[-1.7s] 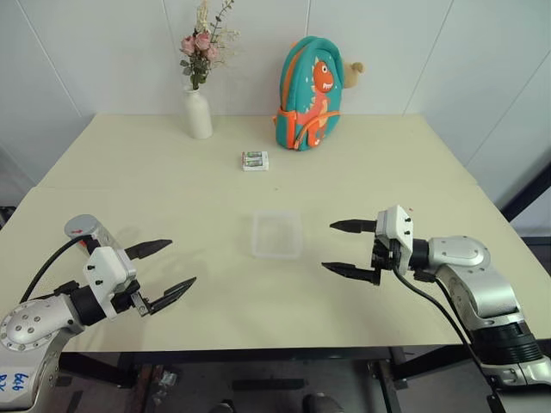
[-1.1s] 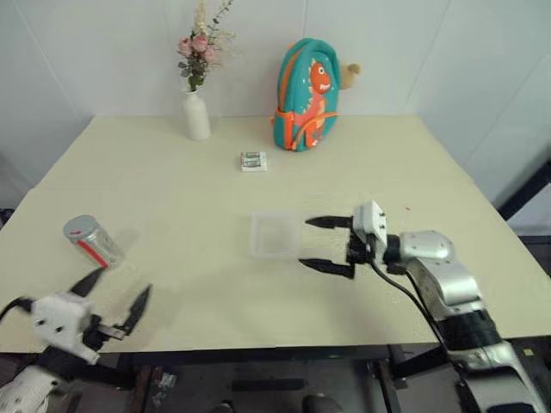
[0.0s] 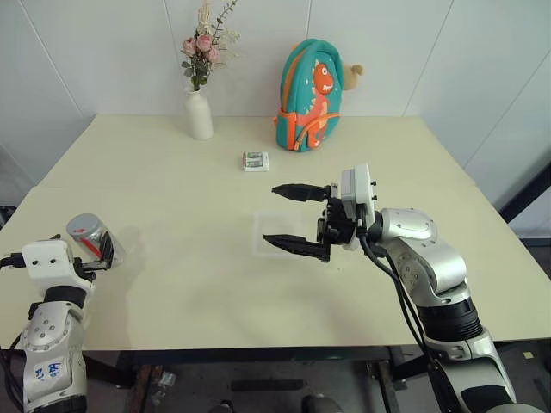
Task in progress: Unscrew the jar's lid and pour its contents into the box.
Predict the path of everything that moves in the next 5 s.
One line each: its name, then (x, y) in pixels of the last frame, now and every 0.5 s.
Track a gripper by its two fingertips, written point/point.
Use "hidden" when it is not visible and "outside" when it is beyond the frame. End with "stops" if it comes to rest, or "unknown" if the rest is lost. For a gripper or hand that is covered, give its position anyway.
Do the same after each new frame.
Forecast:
silver jar with red stripe: (97, 244) (130, 228) (162, 212) (205, 228) (223, 236) (241, 244) (240, 243) (240, 241) (246, 243) (251, 249) (242, 247)
round gray jar lid: (83, 227) (118, 210) (154, 193) (199, 206) (219, 212) (239, 219) (238, 218) (238, 217) (244, 218) (249, 224) (241, 223)
left gripper: (60, 234)/(108, 231) (106, 217)/(146, 219) (151, 200)/(184, 207) (202, 215)/(225, 226) (222, 222)/(242, 236) (243, 230)/(259, 245) (241, 229)/(258, 244) (241, 227)/(258, 243) (247, 228)/(263, 247) (254, 232)/(266, 258) (245, 231)/(257, 257)
right gripper: (271, 189)/(263, 237) (274, 187)/(263, 232) (276, 185)/(263, 226) (264, 187)/(249, 223) (249, 193)/(236, 222) (235, 198)/(222, 222) (233, 202)/(217, 230) (231, 203)/(216, 231) (234, 204)/(227, 230) (233, 210)/(238, 248) (230, 203)/(232, 249)

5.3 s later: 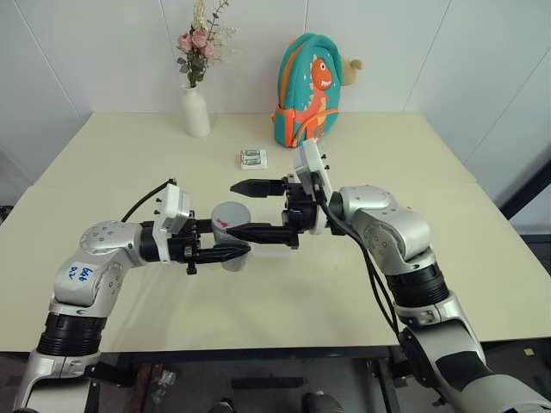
left gripper: (236, 225)/(251, 249) (242, 223)/(257, 246) (240, 222)/(256, 243) (240, 227)/(256, 248) (241, 225)/(257, 247) stops
right gripper: (230, 188)/(226, 230) (215, 189)/(208, 231) (244, 184)/(237, 223) (259, 179)/(254, 218) (225, 190)/(215, 230) (238, 184)/(230, 224) (251, 179)/(244, 219) (241, 183)/(233, 223) (242, 186)/(234, 226) (246, 190)/(238, 230) (249, 195)/(244, 234)

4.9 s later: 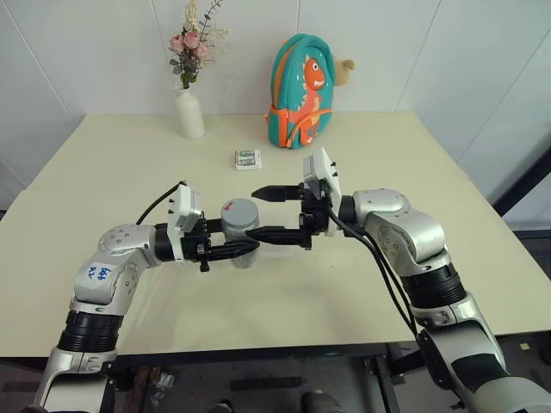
silver jar with red stripe: (242, 238) (241, 238) (240, 239) (238, 240) (235, 239) (231, 222) (226, 205) (223, 183) (238, 159) (267, 143) (267, 157)
round gray jar lid: (239, 213) (238, 213) (256, 194) (273, 175) (313, 172) (337, 197) (361, 222) (373, 234) (377, 234) (382, 235) (383, 235)
small brown pellet: hidden hidden hidden hidden hidden hidden hidden hidden hidden (282, 234) (269, 232)
left gripper: (244, 224)/(260, 244) (243, 224)/(259, 244) (242, 225)/(258, 246) (240, 226)/(256, 247) (238, 226)/(253, 247) (234, 210)/(248, 229) (230, 194)/(244, 211) (224, 175)/(239, 190) (240, 163)/(252, 151) (270, 140)/(284, 138) (270, 149)/(285, 151)
right gripper: (251, 194)/(244, 233) (244, 197)/(243, 236) (258, 179)/(254, 207) (271, 160)/(265, 179) (311, 160)/(300, 171) (326, 175)/(313, 194) (342, 190)/(325, 217) (341, 197)/(325, 231) (342, 203)/(324, 235) (339, 201)/(319, 229) (337, 199)/(316, 226)

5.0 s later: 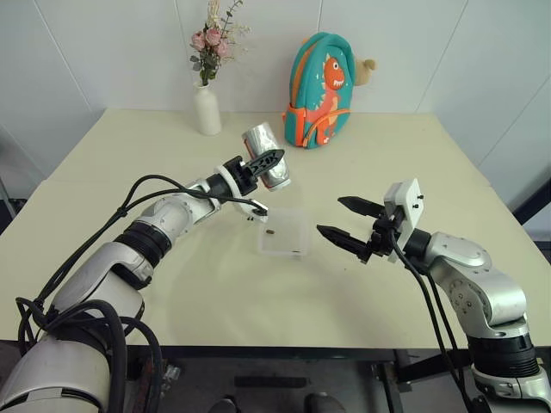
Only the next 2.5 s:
silver jar with red stripe: (267, 157) (205, 157) (144, 187) (148, 195) (150, 200) (152, 201)
left gripper: (270, 149)/(285, 151) (200, 149)/(220, 159) (132, 179)/(155, 181) (135, 188)/(162, 194) (139, 198)/(171, 211) (157, 212)/(181, 241)
right gripper: (337, 199)/(316, 226) (336, 205)/(315, 232) (340, 205)/(320, 234) (339, 204)/(319, 233) (338, 206)/(321, 237) (341, 214)/(326, 249)

